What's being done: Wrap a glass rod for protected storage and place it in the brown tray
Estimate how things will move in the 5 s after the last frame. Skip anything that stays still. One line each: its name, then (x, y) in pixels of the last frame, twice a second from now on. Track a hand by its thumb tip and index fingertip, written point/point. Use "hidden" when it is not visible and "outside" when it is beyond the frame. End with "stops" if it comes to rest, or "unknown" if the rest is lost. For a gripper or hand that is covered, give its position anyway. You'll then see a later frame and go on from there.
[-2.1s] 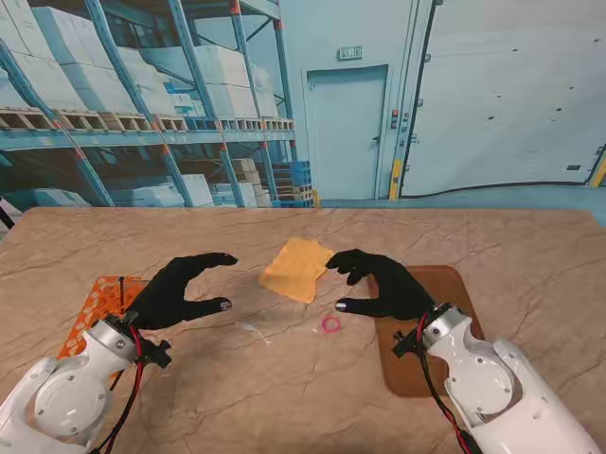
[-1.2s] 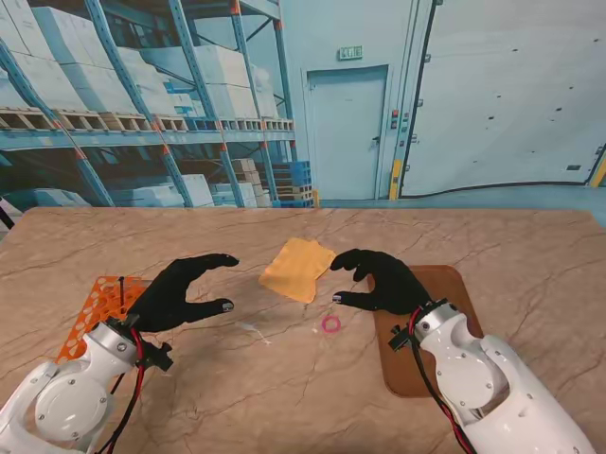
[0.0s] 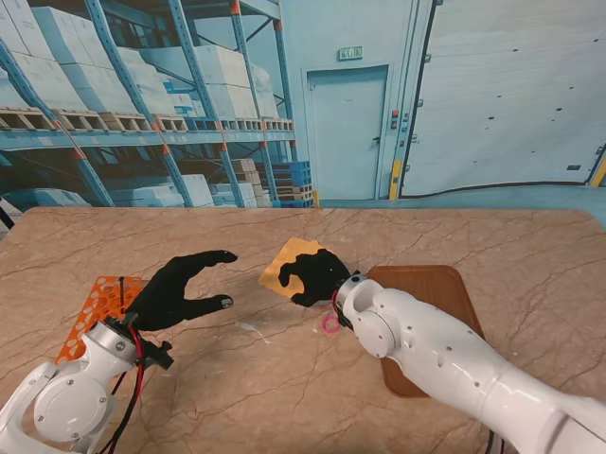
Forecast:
orange cloth: (297, 270) (297, 270) (297, 270) (297, 271) (295, 275) (288, 287) (286, 295) (286, 303) (286, 310) (287, 315) (287, 315)
right hand: (293, 299)/(284, 284) (293, 296)/(283, 276) (288, 296)/(278, 274) (286, 295)/(274, 275) (285, 296)/(272, 282) (282, 307)/(273, 301) (283, 316)/(276, 312) (284, 322)/(278, 319) (286, 329)/(278, 326) (288, 330)/(275, 323) (288, 307)/(280, 290)

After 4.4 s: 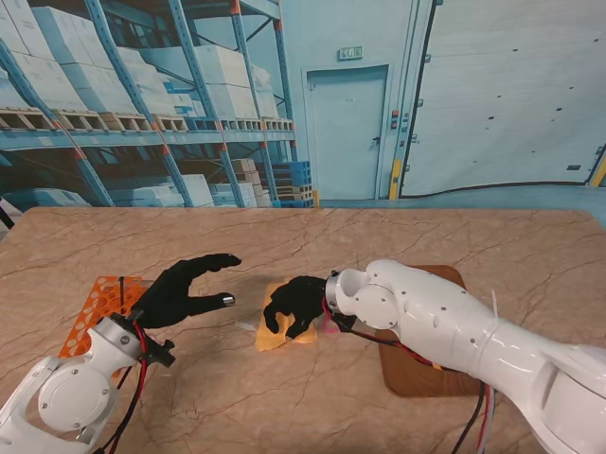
left hand: (233, 300)/(241, 262) (230, 299)/(237, 260) (228, 298)/(233, 258) (226, 298)/(233, 258) (232, 300)/(240, 263) (202, 286)/(205, 243) (153, 294)/(152, 251) (129, 299)/(117, 262) (124, 304)/(112, 274) (124, 307)/(114, 280) (126, 302)/(122, 281)
right hand: (288, 335)/(275, 330) (288, 311)/(279, 297) (288, 288)/(283, 264) (312, 283)/(313, 253) (323, 292)/(322, 258) (318, 302)/(316, 266) (316, 304)/(314, 268) (315, 298)/(313, 265) stops

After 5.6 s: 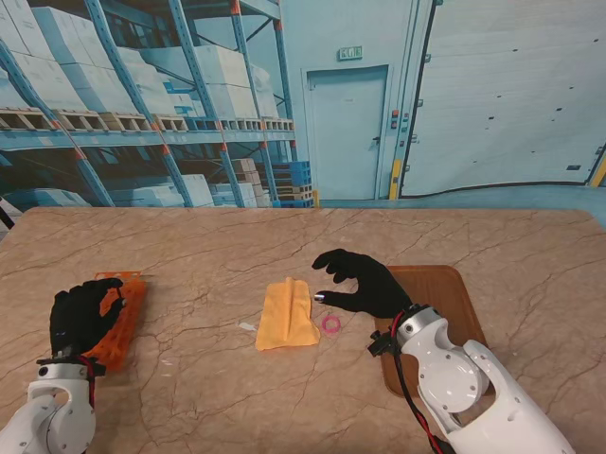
dark blue glass rod: (120, 296) (119, 296) (119, 296) (121, 295) (120, 291) (127, 286) (159, 285) (204, 288) (247, 295) (269, 304) (279, 309)
left hand: (124, 301)/(121, 284) (124, 301)/(120, 286) (121, 298)/(119, 288) (121, 296)/(119, 288) (119, 290)/(117, 283) (126, 285)/(126, 277) (159, 284)/(159, 276) (205, 285)/(206, 277) (249, 291)/(254, 280) (272, 301)/(280, 289) (281, 307)/(290, 296)
right hand: (315, 297)/(313, 267) (316, 297)/(314, 267) (316, 296)/(314, 266) (317, 294)/(314, 266) (317, 293)/(315, 265) (319, 292)/(316, 265) (323, 292)/(320, 264) (328, 292)/(325, 262) (336, 290)/(334, 260) (341, 288)/(339, 258) (342, 287)/(341, 257)

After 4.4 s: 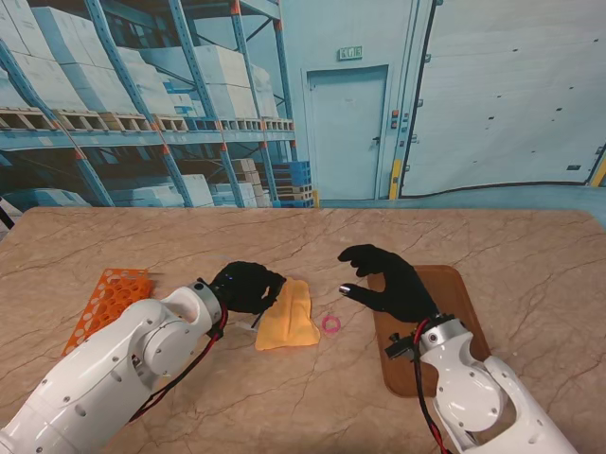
dark blue glass rod: (268, 304) (277, 308) (287, 313) (294, 316) stops
left hand: (271, 300)/(278, 288) (280, 306)/(288, 295) (289, 312)/(298, 302) (295, 317)/(305, 307) (294, 317)/(305, 306) (291, 317)/(303, 303) (282, 328)/(281, 314) (279, 356)/(277, 330) (279, 348)/(289, 327) (277, 340)/(292, 319) (277, 336)/(293, 310)
right hand: (341, 288)/(339, 258) (342, 287)/(340, 258) (344, 286)/(342, 257) (345, 285)/(343, 256) (346, 282)/(343, 255) (343, 285)/(340, 259) (329, 302)/(327, 277) (318, 330)/(317, 305) (313, 336)/(312, 313) (312, 336)/(312, 317) (307, 348)/(306, 318)

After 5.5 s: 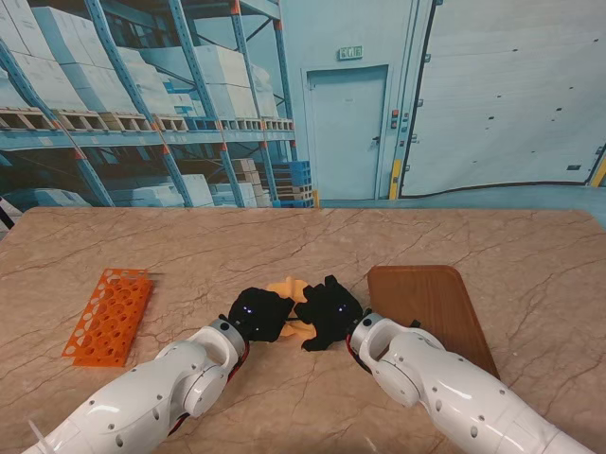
orange cloth: (288, 310) (288, 310) (288, 309) (287, 305) (288, 303) (287, 301) (287, 298) (287, 295) stops
dark blue glass rod: (294, 319) (294, 319) (294, 317) hidden hidden hidden hidden hidden hidden hidden (288, 303)
left hand: (279, 331)/(292, 305) (279, 328)/(291, 303) (279, 323)/(290, 300) (276, 314)/(287, 293) (282, 315)/(287, 299) (273, 323)/(281, 306) (265, 316)/(276, 303) (264, 313)/(274, 299) (264, 310)/(274, 297) (264, 306)/(274, 291) (268, 296)/(274, 274)
right hand: (303, 346)/(299, 315) (304, 334)/(294, 311) (303, 324)/(293, 306) (302, 314)/(292, 297) (302, 312)/(288, 299) (303, 307)/(300, 291) (305, 304)/(305, 290) (309, 300)/(310, 288) (310, 294)/(313, 283) (310, 290)/(315, 279) (310, 287)/(316, 277)

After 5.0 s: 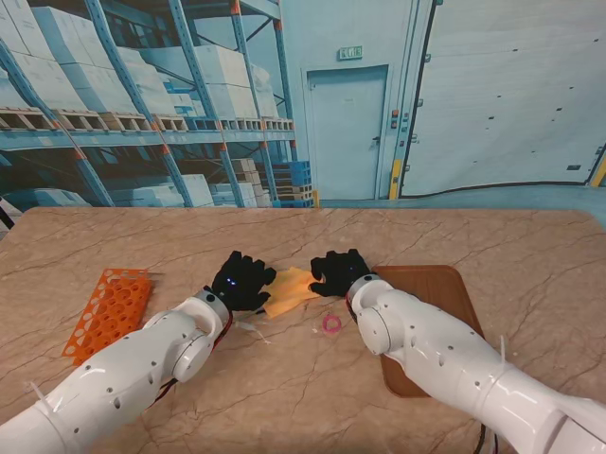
left hand: (268, 296)/(274, 274) (275, 282)/(280, 258) (275, 282)/(283, 260) (275, 285)/(286, 264) (276, 286)/(289, 266) (272, 293)/(290, 269) (272, 294)/(291, 268) (272, 294)/(293, 269) (271, 296)/(294, 269) (270, 301)/(294, 276) (268, 310)/(291, 288)
right hand: (310, 287)/(316, 277) (309, 288)/(316, 279) (308, 287)/(315, 279) (307, 286)/(315, 278) (311, 280)/(320, 273) (310, 276)/(315, 265) (307, 276)/(301, 262) (304, 278)/(293, 260) (303, 276)/(298, 266) (308, 286)/(302, 278) (312, 301)/(307, 293)

